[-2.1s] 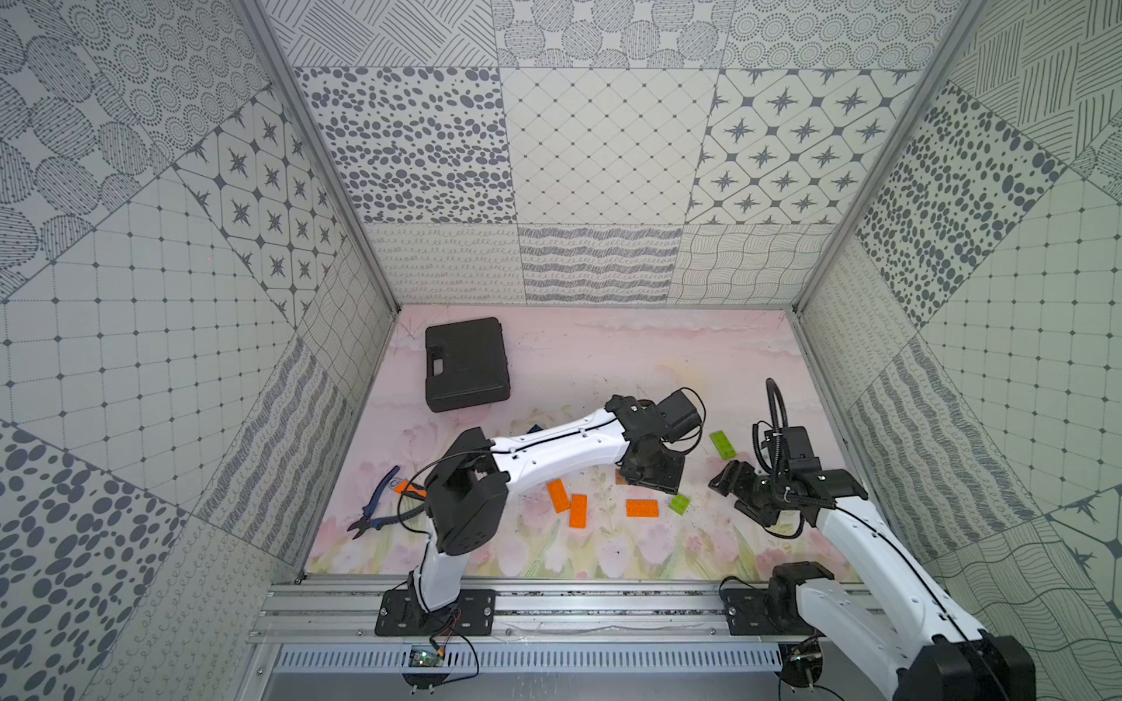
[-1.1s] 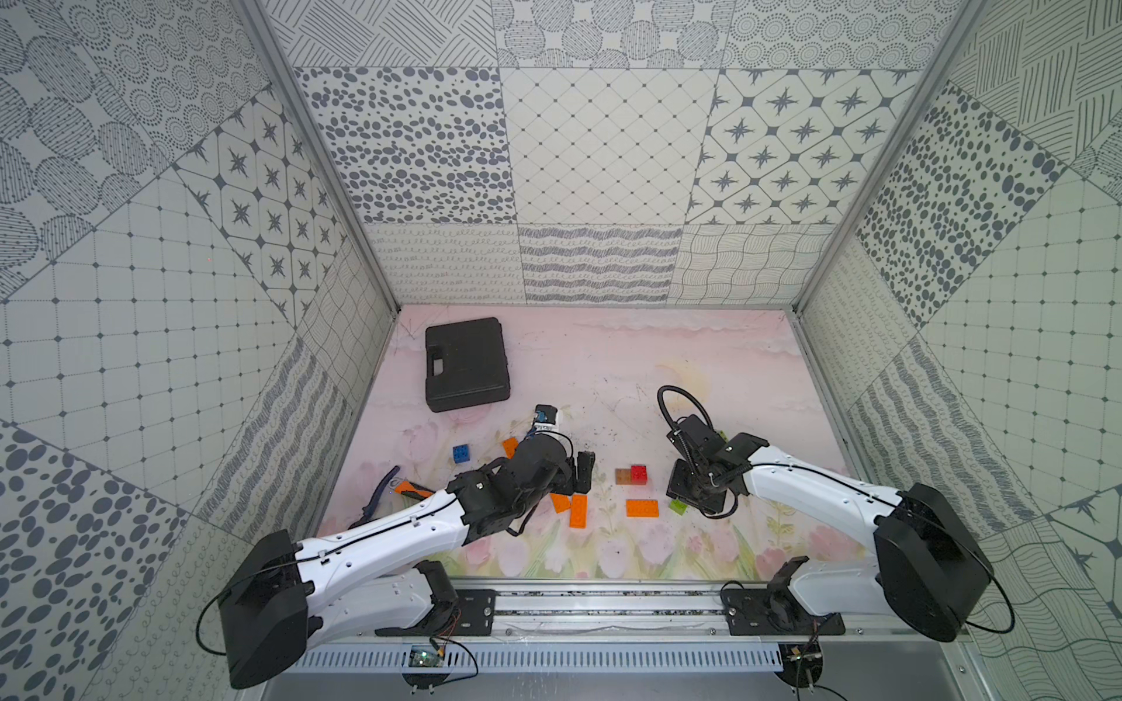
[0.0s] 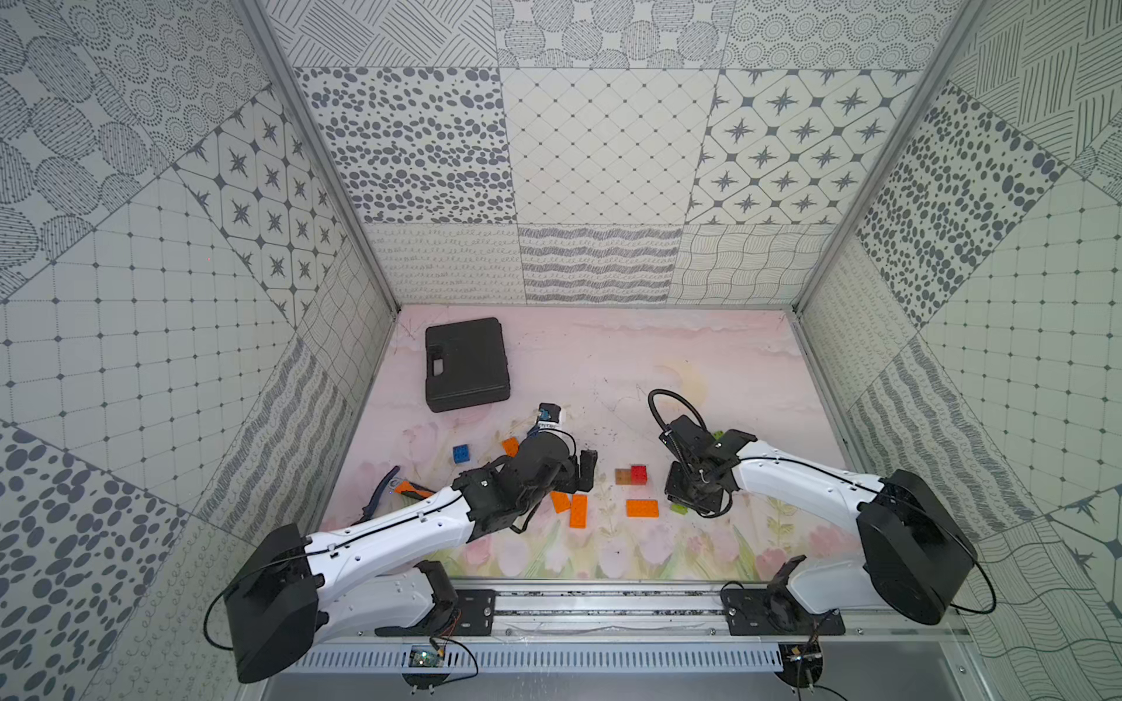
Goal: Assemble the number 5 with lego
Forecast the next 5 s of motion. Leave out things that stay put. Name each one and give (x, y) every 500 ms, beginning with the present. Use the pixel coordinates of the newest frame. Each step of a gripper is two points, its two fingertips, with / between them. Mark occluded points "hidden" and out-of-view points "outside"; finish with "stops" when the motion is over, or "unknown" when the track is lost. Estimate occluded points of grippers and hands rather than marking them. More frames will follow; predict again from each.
small lime green square brick: (678, 503) hidden (635, 505) stops
robot's right gripper: (673, 498)/(687, 503) (650, 496)/(665, 499) (628, 499)/(642, 500) (625, 500)/(640, 501) (625, 501)/(640, 503) (627, 505)/(642, 506) (623, 502)/(641, 503) (622, 497)/(643, 498) (627, 502)/(641, 503) (626, 503)/(641, 504) (625, 477)/(649, 480)

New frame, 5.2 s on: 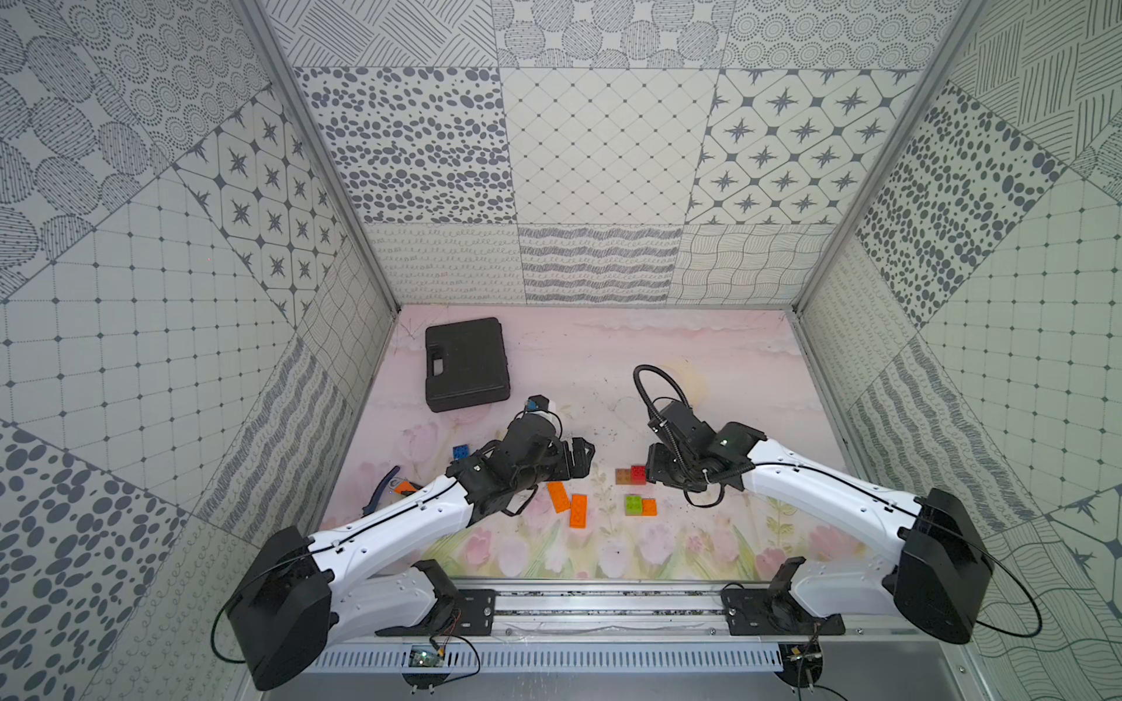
long lime green brick: hidden hidden (722, 445) (722, 445) (719, 440) (711, 433) (710, 431) (708, 438) (690, 471) (685, 481) (684, 485)
robot's left gripper: (553, 452)/(593, 449) (600, 456)/(641, 462) (624, 460)/(665, 473) (620, 460)/(662, 474) (617, 460)/(658, 475) (614, 460)/(656, 475) (612, 461)/(654, 475) (611, 461)/(653, 475) (601, 463)/(643, 476) stops
robot's right gripper: (645, 469)/(671, 475) (699, 451)/(728, 468) (697, 440)/(732, 466) (698, 436)/(730, 463) (699, 431)/(728, 455) (694, 420)/(724, 436) (693, 428)/(725, 436) (692, 436)/(719, 442) (668, 481)/(701, 482) stops

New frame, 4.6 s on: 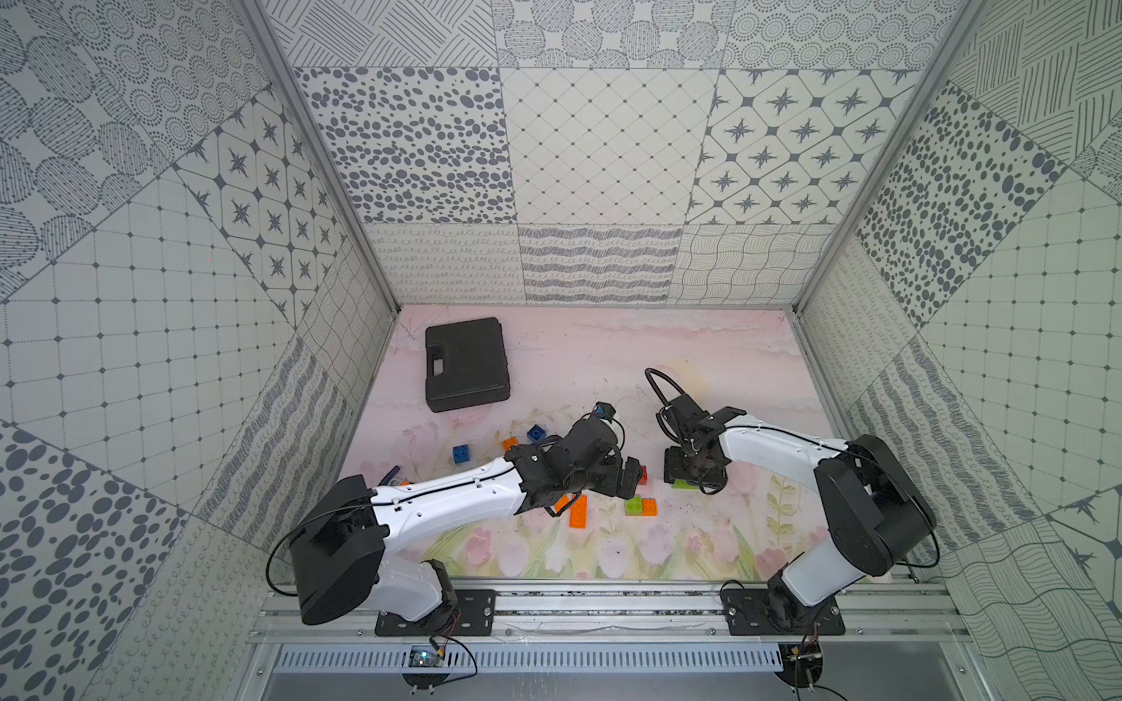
long lime green brick: (685, 482) (684, 486) (682, 490) (652, 497) (642, 502) stops
robot's left gripper: (599, 461)/(642, 473) (601, 460)/(643, 472) (594, 460)/(637, 471) (565, 468)/(608, 474) (552, 471)/(595, 473) (553, 470)/(596, 470) (553, 469)/(595, 469) stops
robot's right gripper: (669, 479)/(701, 484) (670, 482)/(700, 486) (666, 484)/(696, 489) (632, 496)/(663, 497) (626, 498)/(657, 498) stops

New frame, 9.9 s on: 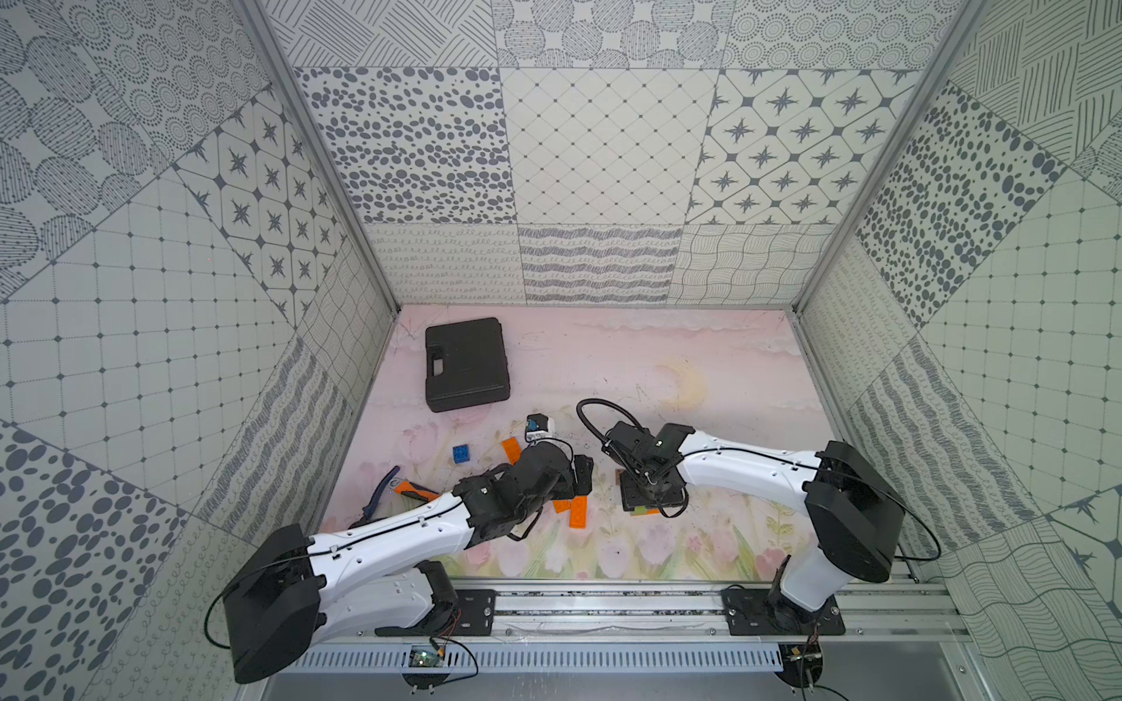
long lime green brick: (642, 505) (642, 505) (642, 505) (642, 505) (642, 505) (642, 505) (643, 503) (647, 498) hidden hidden (642, 468)
long orange brick: (642, 508) (642, 508) (642, 508) (642, 508) (642, 508) (642, 508) (642, 508) hidden hidden hidden (642, 471)
robot's left gripper: (549, 465)/(592, 462) (549, 465)/(592, 462) (549, 465)/(592, 462) (550, 465)/(592, 462) (552, 467)/(594, 465) (556, 467)/(598, 465) (556, 466)/(598, 465) (563, 462)/(605, 460) (570, 459)/(612, 457) (574, 457)/(616, 456) (558, 459)/(600, 457)
robot's right gripper: (632, 505)/(662, 502) (632, 506)/(662, 503) (632, 506)/(662, 503) (628, 511)/(668, 507) (629, 509)/(667, 506) (628, 507)/(663, 503) (630, 506)/(660, 503) (633, 492)/(663, 490) (640, 479)/(671, 480) (644, 477)/(675, 478) (631, 467)/(661, 468)

